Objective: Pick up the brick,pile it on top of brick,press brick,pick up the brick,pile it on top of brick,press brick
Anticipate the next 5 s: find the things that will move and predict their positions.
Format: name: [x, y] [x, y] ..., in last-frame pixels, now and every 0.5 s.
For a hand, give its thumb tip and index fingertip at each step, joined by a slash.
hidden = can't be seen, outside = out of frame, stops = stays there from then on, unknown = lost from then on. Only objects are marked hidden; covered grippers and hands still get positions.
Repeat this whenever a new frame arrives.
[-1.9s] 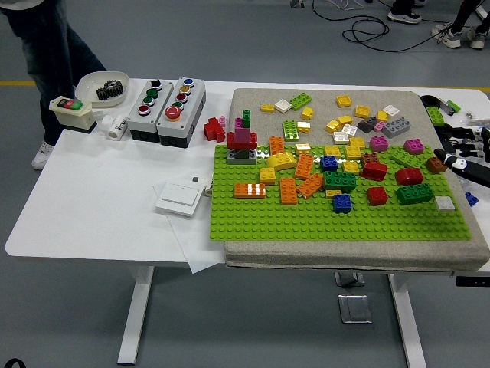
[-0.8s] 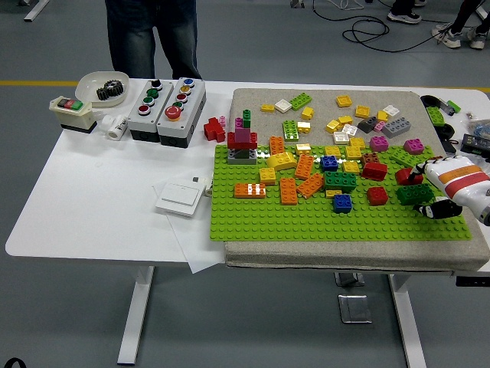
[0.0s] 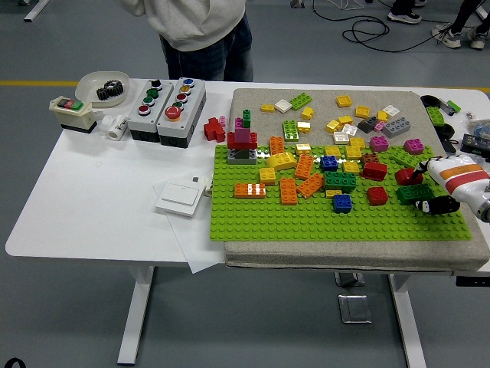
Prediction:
dark green long brick: [414, 194] [414, 191] [414, 193] [413, 191] [413, 189] [403, 195] [378, 203] [358, 222] [352, 226] [349, 229] [349, 231]
white robot hand with orange and red stripes: [411, 202]/[412, 179] [413, 200]/[418, 179] [413, 202]/[418, 182] [410, 199]/[417, 182] [411, 195]/[417, 182] [403, 201]/[409, 187] [379, 211]/[381, 197] [359, 230]/[359, 215] [353, 234]/[353, 219] [351, 236]/[351, 221] [352, 239]/[350, 223]

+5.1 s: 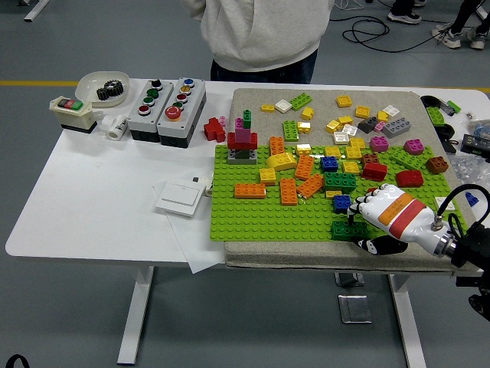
white robot hand with orange and red stripes: [352, 239]/[350, 224] [354, 248]/[339, 211] [351, 245]/[336, 201] [347, 262]/[337, 224] [349, 268]/[341, 233] [349, 268]/[345, 236] [348, 270]/[345, 240] [346, 265]/[343, 236] [346, 272]/[344, 243] [346, 275]/[343, 247] [344, 262]/[343, 234]

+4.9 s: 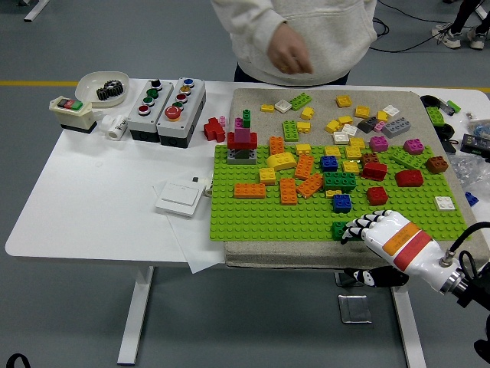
red rounded brick: [374, 171] hidden [378, 182] [378, 182] [378, 182] [378, 182] [378, 182] [378, 182] [378, 182] hidden hidden
white robot hand with orange and red stripes: [344, 271]/[341, 243] [345, 227]/[348, 199] [378, 204]/[384, 178] [384, 205]/[390, 180] [397, 191]/[404, 169] [400, 186]/[408, 161] [367, 182]/[372, 157] [337, 187]/[342, 159] [333, 194]/[337, 162] [336, 207]/[343, 176] [336, 217]/[343, 188]
human hand on the left: [309, 63]/[311, 73] [393, 157]/[396, 172] [385, 123]/[386, 135] [338, 106]/[335, 121] [286, 70]/[283, 84] [254, 63]/[253, 77] [247, 62]/[245, 75] [237, 60]/[235, 73] [236, 63]/[235, 77] stops
human hand on the right: outside outside outside outside outside outside [348, 43]/[354, 47] [334, 82]/[348, 93] [331, 95]/[339, 107] stops

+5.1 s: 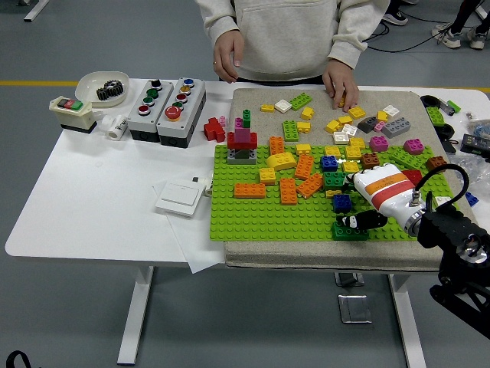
blue square brick: [342, 203] [342, 203] [342, 203] [342, 203] [342, 203] [342, 202] [342, 202] [340, 202] [343, 191] [348, 205] [352, 218]
dark green long brick: [339, 182] [339, 182] [339, 173] stops
white robot hand with orange and red stripes: [336, 219]/[342, 190] [335, 218]/[345, 189] [333, 215]/[345, 188] [334, 214]/[346, 191] [335, 213]/[347, 192] [334, 212]/[346, 193] [334, 210]/[345, 194] [333, 211]/[343, 193] [336, 200]/[345, 182] [342, 215]/[349, 195] [347, 228]/[352, 209]
human hand on the left: [237, 65]/[237, 78] [237, 65]/[237, 77] [219, 65]/[220, 77] [219, 67]/[219, 80] [219, 67]/[220, 79] [213, 62]/[215, 73] [215, 50]/[216, 57] outside outside outside outside
human hand on the right: [332, 96]/[335, 107] [315, 137]/[328, 155] [310, 151]/[330, 170] [315, 143]/[333, 162] [322, 107]/[339, 118] [341, 70]/[343, 73] outside outside outside outside outside

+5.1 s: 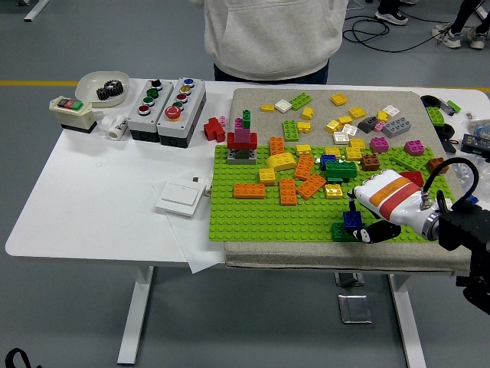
white robot hand with orange and red stripes: [348, 230]/[353, 212] [349, 235]/[354, 217] [348, 236]/[354, 218] [347, 237]/[354, 219] [347, 236]/[354, 218] [348, 237]/[354, 217] [349, 238]/[354, 217] [351, 238]/[358, 215] [350, 241]/[357, 215] [345, 239]/[350, 206] [340, 245]/[343, 205]

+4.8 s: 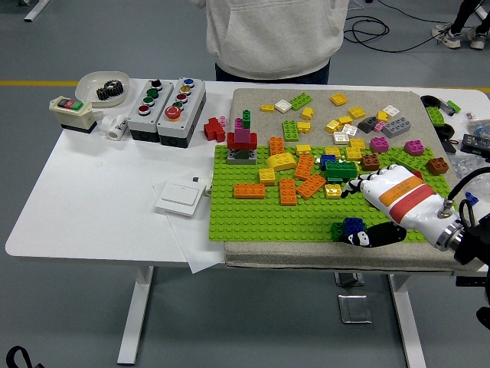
white robot hand with orange and red stripes: [340, 238]/[342, 196] [341, 255]/[344, 219] [342, 261]/[345, 227] [342, 262]/[346, 230] [342, 263]/[347, 232] [343, 265]/[348, 234] [342, 254]/[350, 228] [342, 271]/[348, 243] [342, 272]/[348, 245] [342, 268]/[348, 239] [342, 215]/[353, 188]

